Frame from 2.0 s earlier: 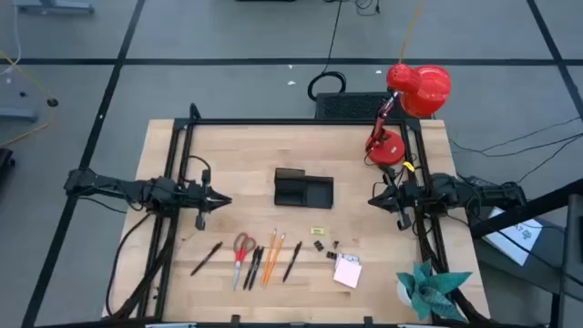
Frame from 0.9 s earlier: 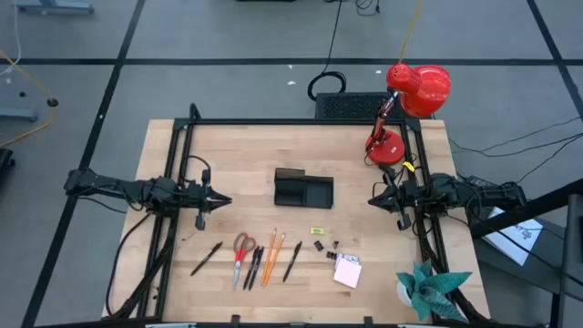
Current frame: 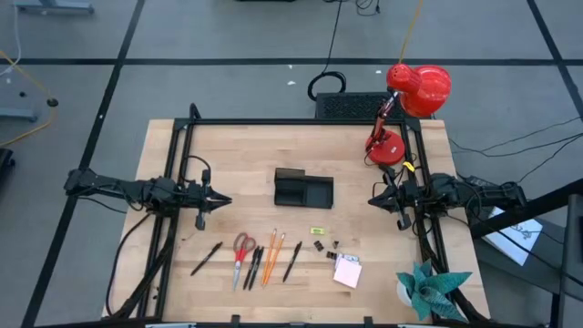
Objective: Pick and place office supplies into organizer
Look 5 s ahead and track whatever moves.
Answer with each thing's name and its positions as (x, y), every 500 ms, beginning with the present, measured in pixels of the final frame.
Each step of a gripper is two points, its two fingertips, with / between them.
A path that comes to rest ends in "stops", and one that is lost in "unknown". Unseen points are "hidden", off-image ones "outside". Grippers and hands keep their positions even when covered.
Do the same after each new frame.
robot's right gripper: (367, 205)/(367, 204) (367, 205)/(367, 204) (367, 205)/(367, 204) (367, 205)/(367, 204) (367, 205)/(367, 204) (367, 205)/(367, 204) (367, 205)/(367, 204) (366, 205)/(366, 204) (361, 203)/(361, 203) (353, 210)/(353, 208) (339, 222)/(338, 211)

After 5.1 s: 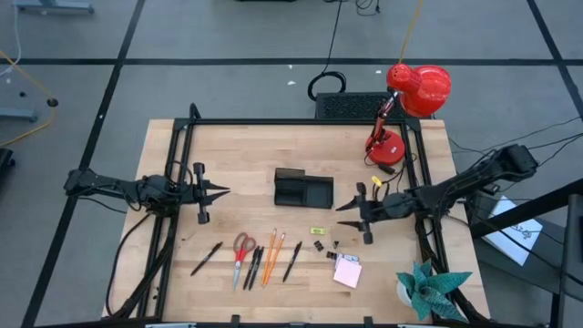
small black binder clip: (335, 244) (335, 244) (335, 244) (335, 244) (335, 244) (335, 244) (327, 236) (314, 222) (301, 208) (295, 201) (293, 199)
robot's right gripper: (337, 223)/(336, 211) (342, 238)/(339, 227) (345, 241)/(342, 230) (342, 243)/(339, 233) (340, 244)/(337, 234) (339, 242)/(338, 237) (339, 241)/(338, 241) (333, 240)/(333, 240) (312, 215)/(312, 215) (290, 198)/(290, 198) (292, 199)/(292, 199)

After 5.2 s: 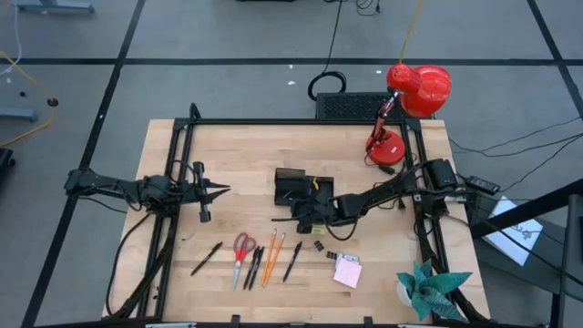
robot's right gripper: (294, 199)/(294, 199) (295, 199)/(295, 199) (296, 199)/(296, 197) (294, 198)/(295, 194) (300, 240)/(299, 232) (325, 260)/(326, 249) (330, 263)/(331, 252) (333, 263)/(333, 252) (331, 262)/(332, 253) (328, 261)/(328, 259) (324, 253)/(324, 252)

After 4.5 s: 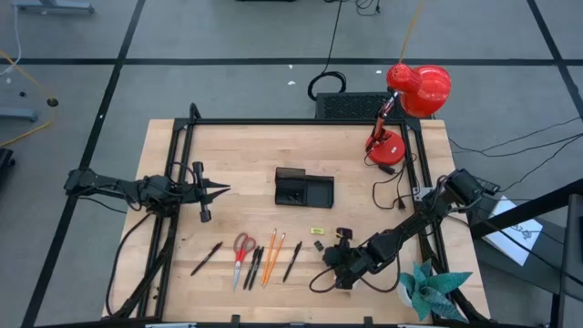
black binder clip: hidden hidden (308, 229) (291, 200) (285, 190) (286, 191) (287, 192) stops
robot's right gripper: (328, 261)/(328, 259) (324, 253)/(324, 252) (311, 227)/(311, 226) (294, 201)/(294, 201) (289, 193)/(289, 193) (291, 191)/(291, 191) (294, 191)/(294, 191) (293, 193)/(294, 188) (289, 204)/(290, 197) (296, 245)/(295, 237) (309, 225)/(309, 214)

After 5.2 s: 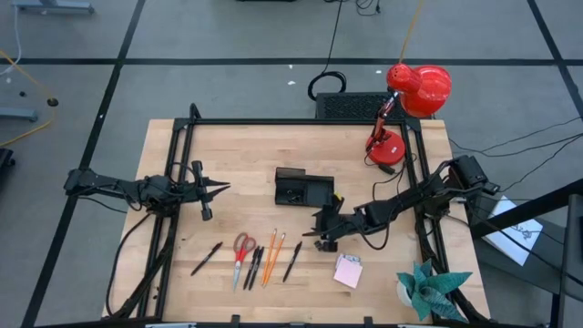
yellow-green eraser: hidden (317, 231) (317, 231) (317, 231) (317, 231) (317, 231) (317, 231) (317, 231) (314, 231) (303, 225) (288, 207)
robot's right gripper: (312, 228)/(312, 217) (316, 233)/(316, 223) (319, 231)/(320, 221) (318, 235)/(318, 225) (320, 237)/(321, 227) (322, 235)/(322, 226) (321, 237)/(321, 227) (320, 236)/(320, 230) (317, 235)/(317, 232) (306, 227)/(306, 223) (291, 208)/(291, 205)

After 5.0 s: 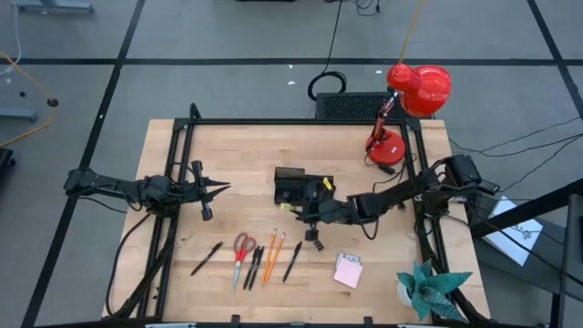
yellow-green eraser: (288, 207) (287, 198) (291, 193) stops
robot's right gripper: (291, 208)/(291, 205) (289, 200)/(289, 197) (293, 195)/(294, 192) (292, 197)/(294, 190) (288, 202)/(290, 194) (303, 244)/(304, 235) (310, 249)/(312, 239) (315, 249)/(318, 239) (316, 251)/(319, 241) (315, 247)/(317, 241) (314, 245)/(314, 244)

